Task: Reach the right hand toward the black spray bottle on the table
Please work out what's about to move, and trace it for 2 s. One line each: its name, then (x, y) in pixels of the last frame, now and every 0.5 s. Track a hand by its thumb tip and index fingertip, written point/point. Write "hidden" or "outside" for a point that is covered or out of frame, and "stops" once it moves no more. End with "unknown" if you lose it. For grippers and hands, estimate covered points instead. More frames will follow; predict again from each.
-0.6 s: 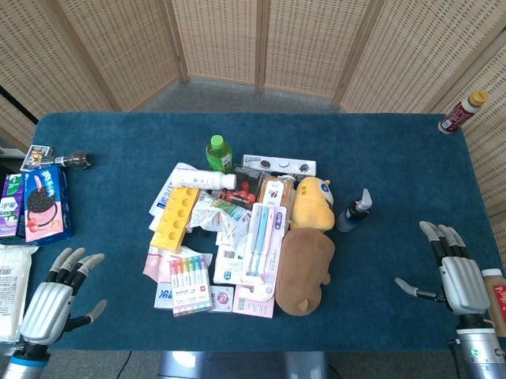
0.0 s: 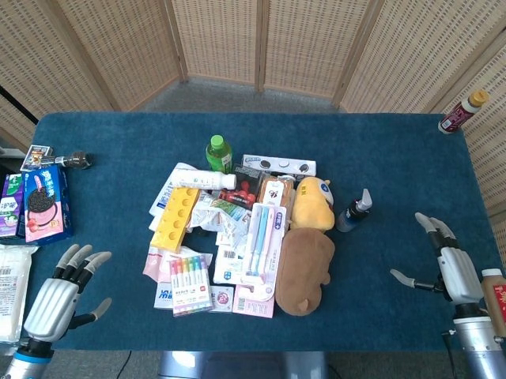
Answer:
black spray bottle: (353, 213) (353, 213) (353, 213) (355, 216) (368, 214)
left robot hand: (109, 300)/(110, 254) (117, 302)/(119, 256) (110, 308)/(111, 261) (97, 309)/(94, 262) (95, 309)/(91, 262)
right robot hand: (391, 271)/(417, 214) (391, 247)/(413, 197) (359, 236)/(374, 189) (344, 225)/(353, 196) (351, 215)/(361, 200)

